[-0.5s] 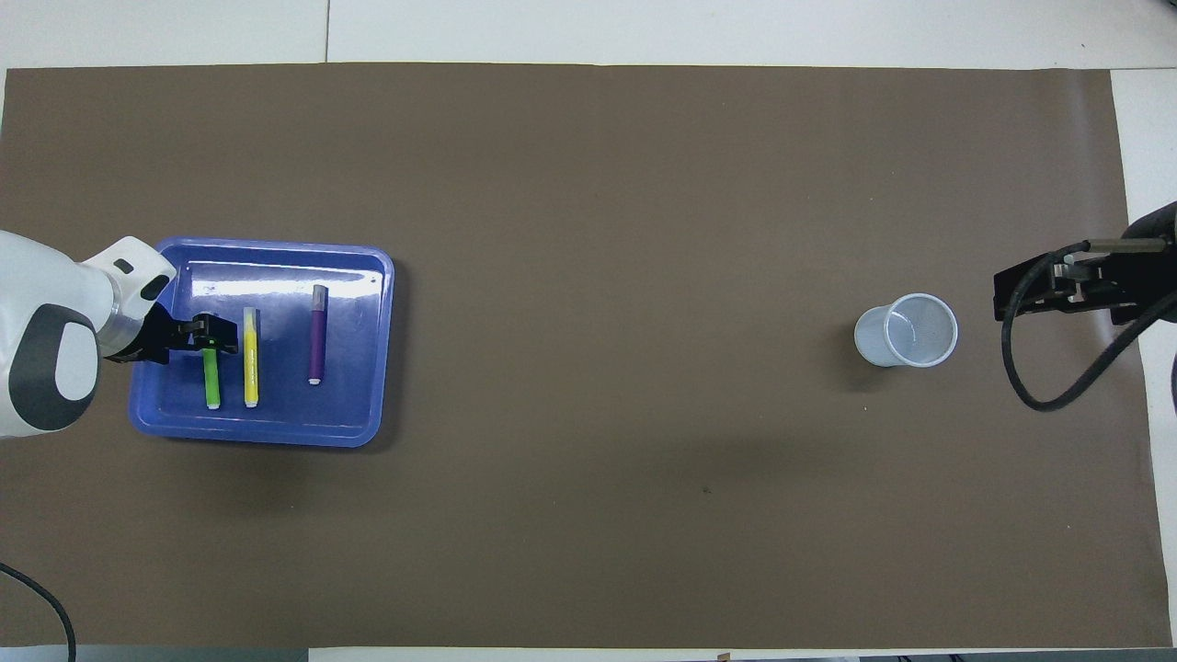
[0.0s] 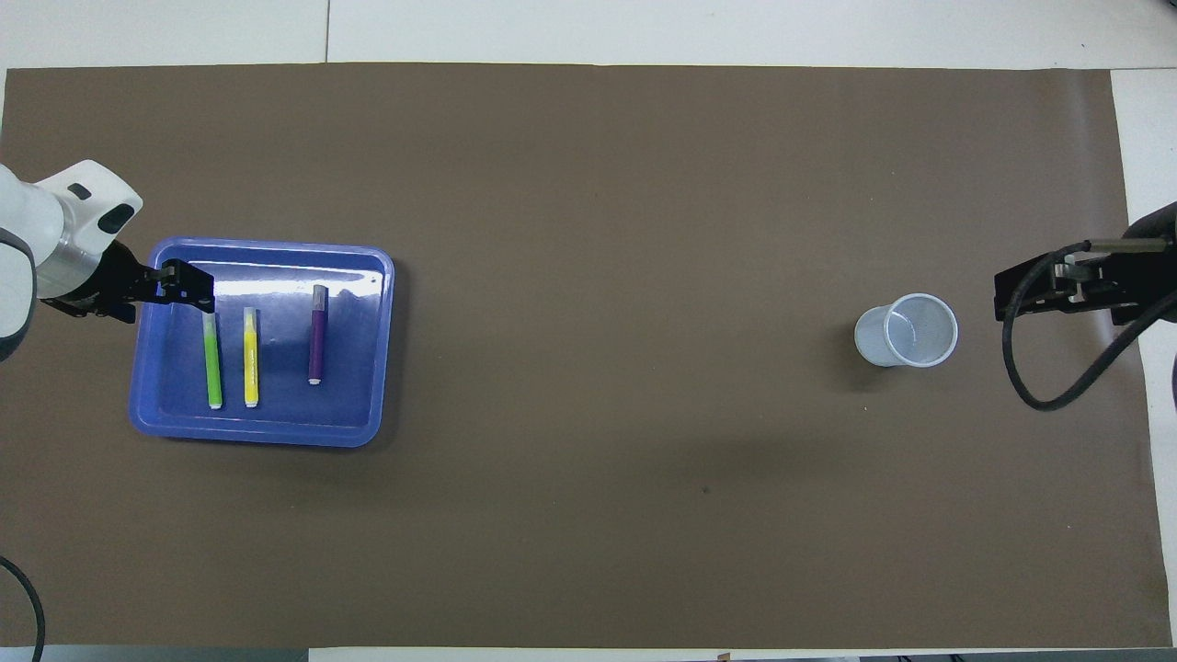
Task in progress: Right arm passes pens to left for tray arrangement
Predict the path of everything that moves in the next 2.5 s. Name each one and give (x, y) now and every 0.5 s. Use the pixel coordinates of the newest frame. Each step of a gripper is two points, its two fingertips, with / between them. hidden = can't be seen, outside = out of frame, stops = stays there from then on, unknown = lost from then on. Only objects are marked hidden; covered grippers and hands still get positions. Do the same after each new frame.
robot's left gripper: (206, 304)/(131, 314) (194, 328)/(102, 345) (194, 351)/(100, 370) (169, 328)/(65, 345) (188, 336)/(88, 352) (176, 336)/(73, 352)

